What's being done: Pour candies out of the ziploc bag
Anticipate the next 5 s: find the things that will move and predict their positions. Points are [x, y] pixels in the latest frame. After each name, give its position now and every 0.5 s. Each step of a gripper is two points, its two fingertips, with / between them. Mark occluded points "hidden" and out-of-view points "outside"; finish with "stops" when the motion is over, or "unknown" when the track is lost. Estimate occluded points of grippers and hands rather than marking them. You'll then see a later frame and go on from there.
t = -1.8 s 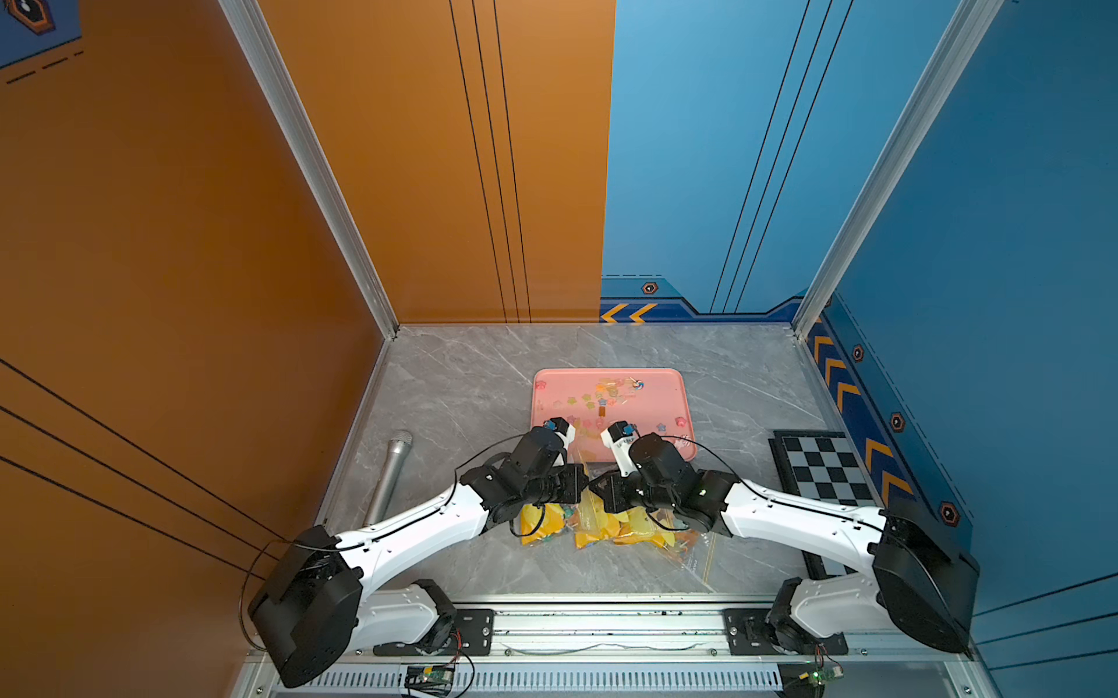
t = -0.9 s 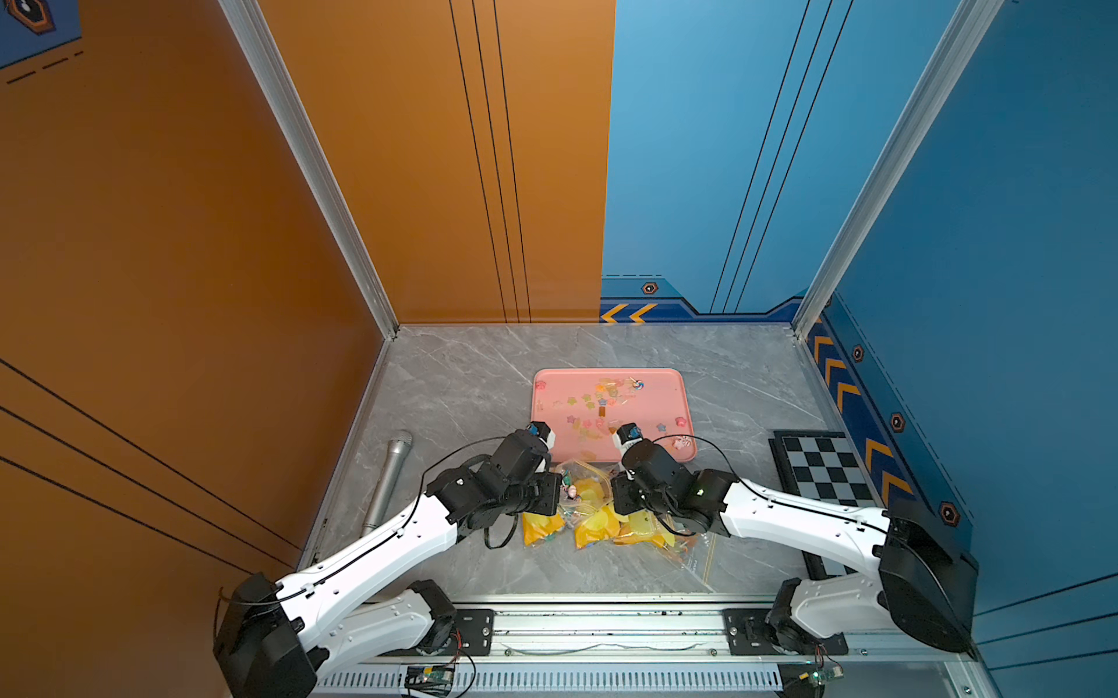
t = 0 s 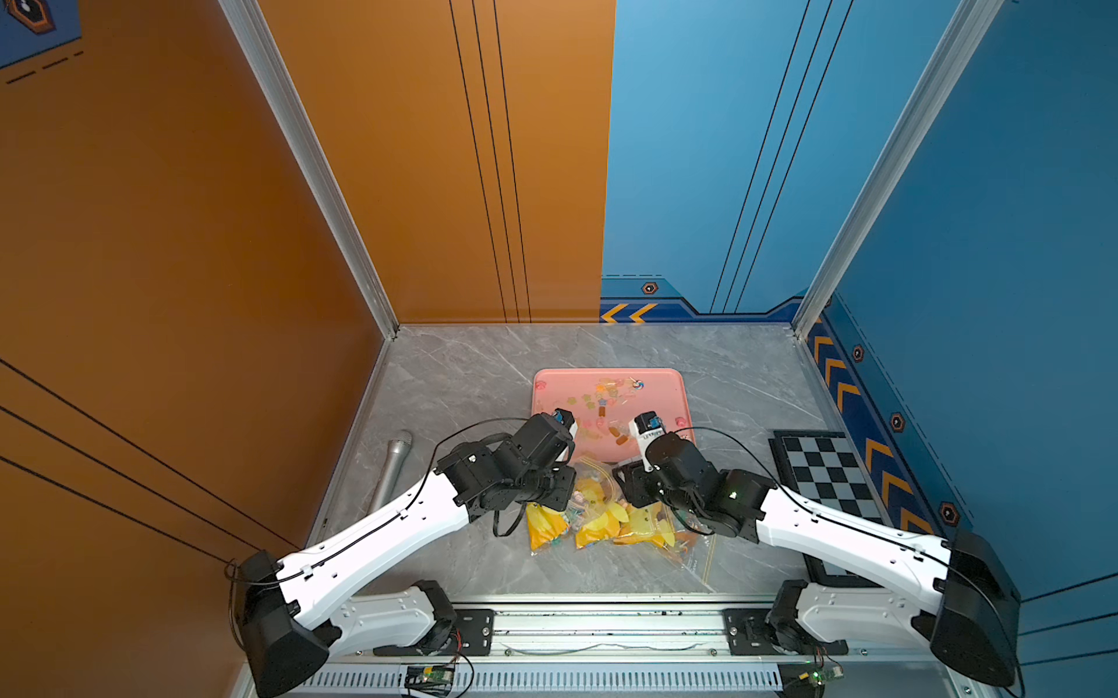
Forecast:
robot's left gripper: [563, 482]/[570, 484] [515, 463]/[550, 463] [501, 507]/[533, 498] [506, 518]/[536, 507] [517, 514]/[545, 502] [533, 511]/[545, 505] [536, 499]/[537, 499] [530, 484]/[538, 479] [527, 504]/[545, 493] [542, 509]/[557, 501] [548, 498]/[553, 496]
robot's right gripper: [614, 473]/[634, 466] [603, 471]/[627, 462] [583, 489]/[605, 483] [580, 475]/[581, 475] [585, 471]/[586, 471] [585, 470]/[586, 470] [589, 464]/[590, 464] stops

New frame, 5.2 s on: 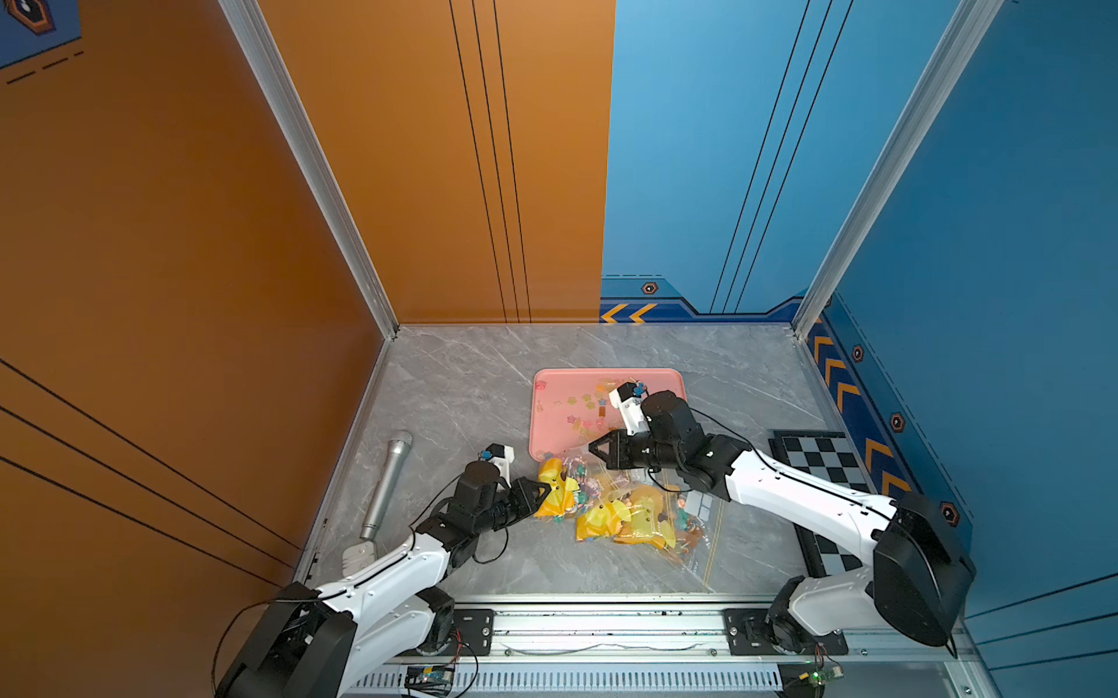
yellow and clear ziploc candy bag: [570, 480] [582, 463] [594, 446] [605, 434] [605, 439] [606, 445] [607, 459] [610, 487] [608, 487] [608, 487] [606, 477]
robot's left gripper: [545, 491]/[549, 488] [545, 461]/[549, 458] [554, 417]/[554, 417] [567, 431]/[578, 426] [585, 451]/[598, 444] [590, 466]/[603, 457] [566, 488]/[579, 479] [547, 509]/[566, 500] [556, 514]/[577, 504] [576, 511]/[587, 506] [581, 500]/[584, 498]
robot's right gripper: [590, 447]/[591, 447] [594, 423]/[595, 423] [609, 402]/[610, 402] [609, 399]/[610, 399] [616, 401]/[616, 401] [614, 402]/[615, 402] [599, 441]/[600, 441] [638, 456]/[639, 456] [631, 455]/[632, 455] [630, 454]/[630, 454] [621, 444]/[622, 444]

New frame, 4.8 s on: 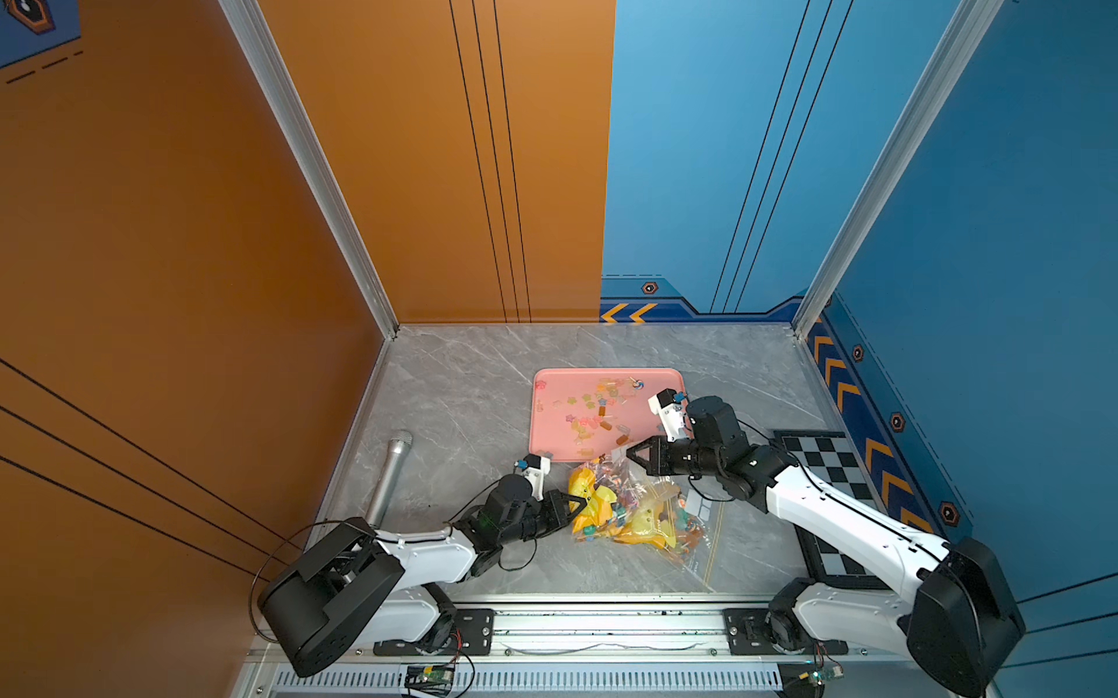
yellow and clear ziploc candy bag: [608, 487] [603, 460] [599, 425] [604, 407] [608, 407] [607, 410] [601, 410] [599, 405] [597, 401] stops
robot's left gripper: [582, 506]/[585, 504] [578, 476]/[582, 473] [575, 432]/[577, 430] [582, 406]/[585, 404] [584, 405]/[587, 402] [581, 408]/[585, 405] [579, 400]/[582, 398] [576, 385]/[580, 383] [575, 381]/[578, 379] stops
robot's right gripper: [628, 453]/[629, 453] [615, 424]/[616, 424] [616, 388]/[617, 388] [625, 379]/[626, 379] [631, 383]/[632, 383] [632, 387]/[632, 387] [631, 393]/[632, 393] [629, 388]/[630, 388] stops

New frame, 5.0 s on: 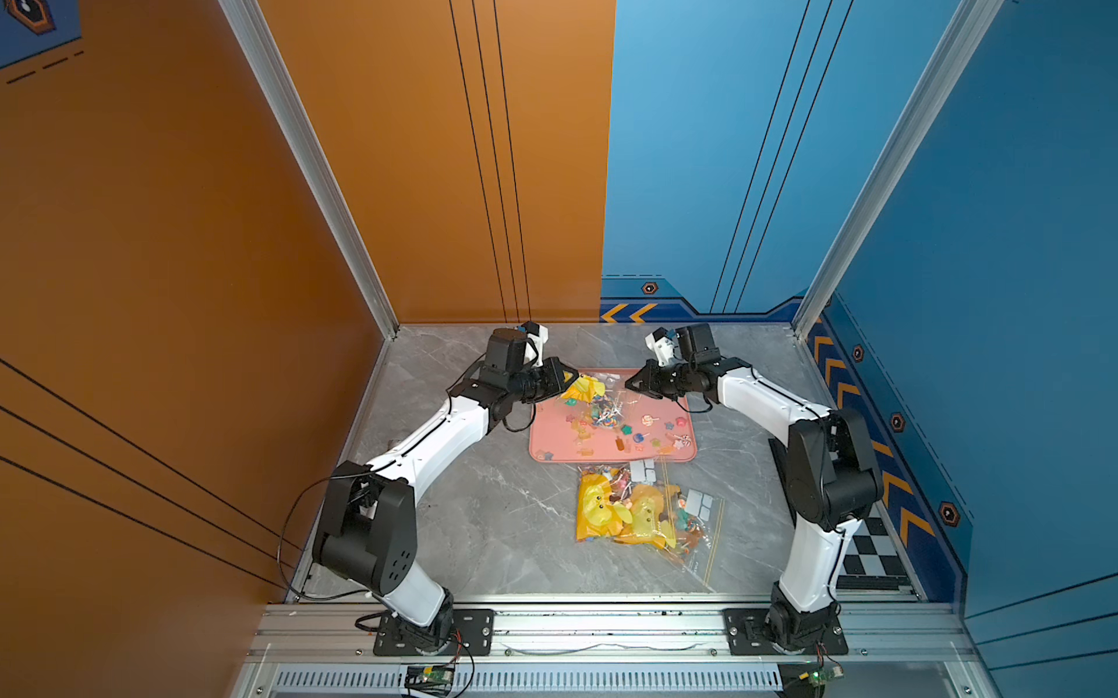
yellow and clear ziploc candy bag: [596, 396] [601, 393] [603, 389] [590, 389] [576, 391] [568, 393] [566, 396] [569, 398] [574, 401] stops
robot's left gripper: [573, 375]/[577, 373] [579, 370]/[582, 369] [580, 366]/[584, 365] [564, 370]/[567, 369] [543, 369]/[547, 367] [538, 376]/[542, 375] [534, 382]/[538, 381] [533, 384]/[537, 383] [539, 383]/[544, 383] stops
robot's right gripper: [627, 385]/[628, 385] [631, 382]/[632, 383] [630, 378]/[631, 379] [623, 379]/[624, 379] [603, 381]/[604, 381] stops

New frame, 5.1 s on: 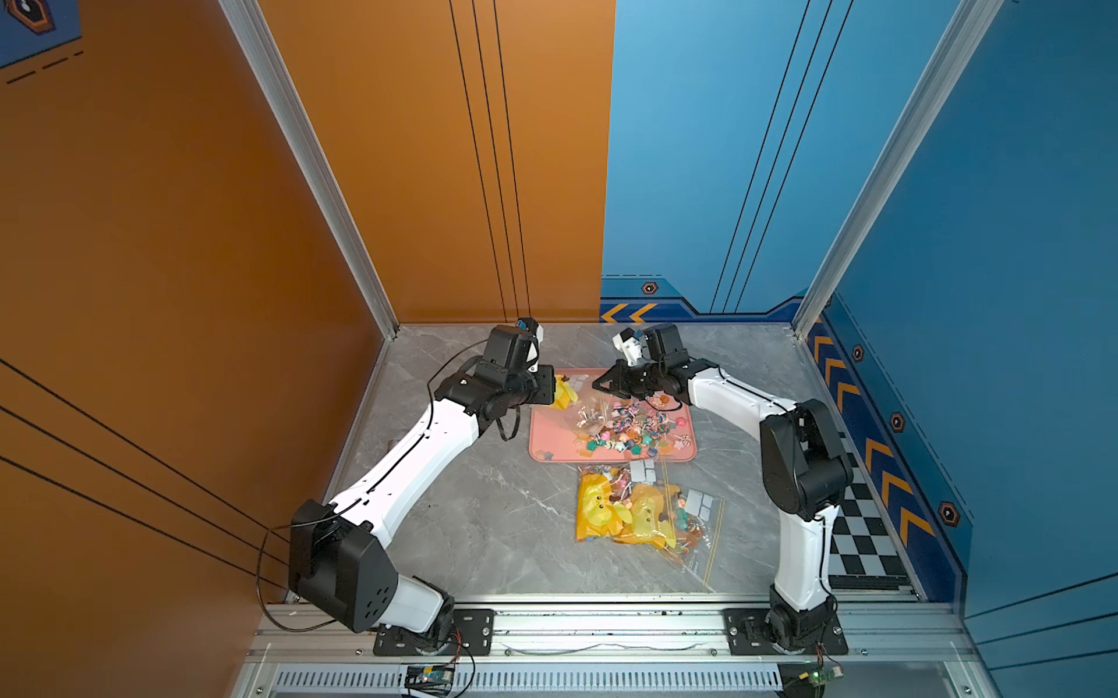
yellow and clear ziploc candy bag: [578, 398] [578, 396] [576, 396] [573, 394] [570, 400] [564, 399] [563, 396] [563, 393] [561, 398] [542, 396] [520, 388]
robot's left gripper: [546, 379]/[551, 379] [545, 379]/[550, 379] [544, 378]/[549, 378] [539, 384]/[545, 385] [532, 408]/[546, 409] [531, 399]/[532, 399] [530, 391]/[530, 391] [530, 387]/[531, 387] [524, 392]/[525, 392] [517, 385]/[517, 385] [495, 387]/[496, 387]
robot's right gripper: [595, 385]/[596, 385] [593, 383]/[594, 384] [591, 383]/[591, 383] [585, 384]/[586, 384] [583, 387]/[584, 388] [579, 385]/[580, 386] [579, 384]/[580, 384] [582, 381]/[582, 381] [586, 385]/[587, 386] [597, 375]/[609, 382] [605, 385]/[630, 389]

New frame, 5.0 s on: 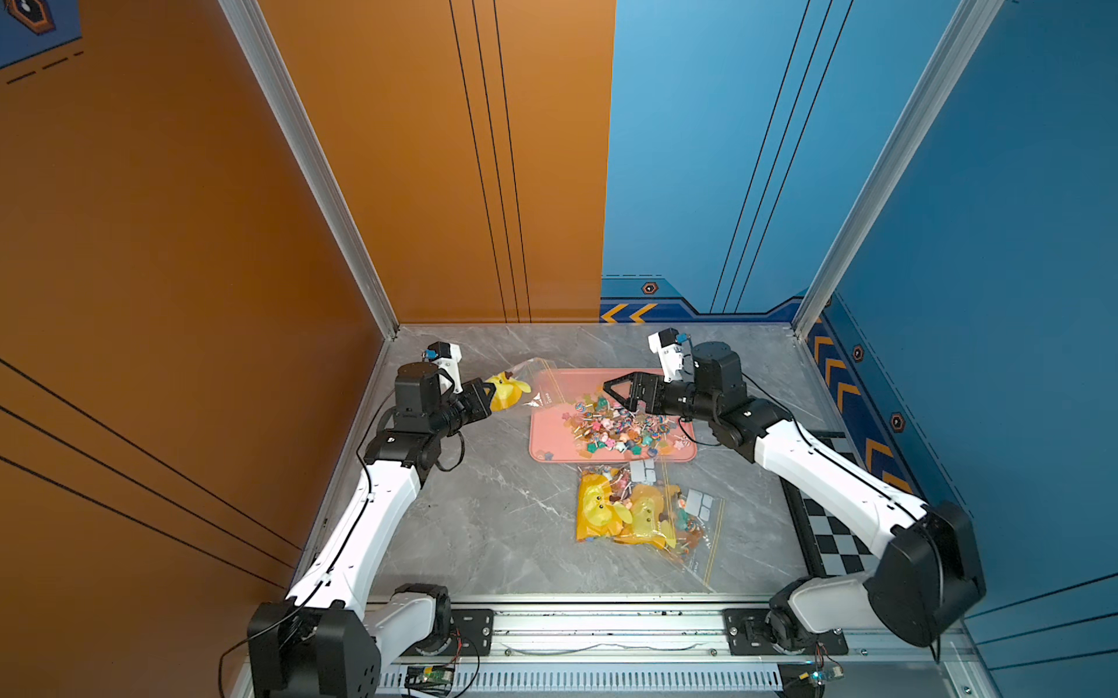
yellow and clear ziploc candy bag: [519, 387] [500, 384] [484, 387] [459, 385] [448, 372] [438, 372] [435, 376] stops
robot's left gripper: [494, 387]/[494, 387] [475, 388]/[475, 388] [457, 393]/[457, 393] [432, 392]/[432, 391] [426, 377]/[426, 376] [414, 382]/[419, 376] [395, 400]/[421, 372] [435, 382]/[473, 363] [585, 445]/[625, 457] [643, 490]/[675, 503] [667, 493]/[691, 504]
robot's right gripper: [606, 386]/[632, 389] [649, 398]/[681, 403] [657, 414]/[690, 413] [664, 426]/[701, 422] [668, 430]/[705, 426] [667, 435]/[705, 430] [665, 435]/[703, 429] [659, 441]/[698, 435] [667, 457]/[710, 459] [698, 484]/[739, 496] [701, 483]/[741, 496]

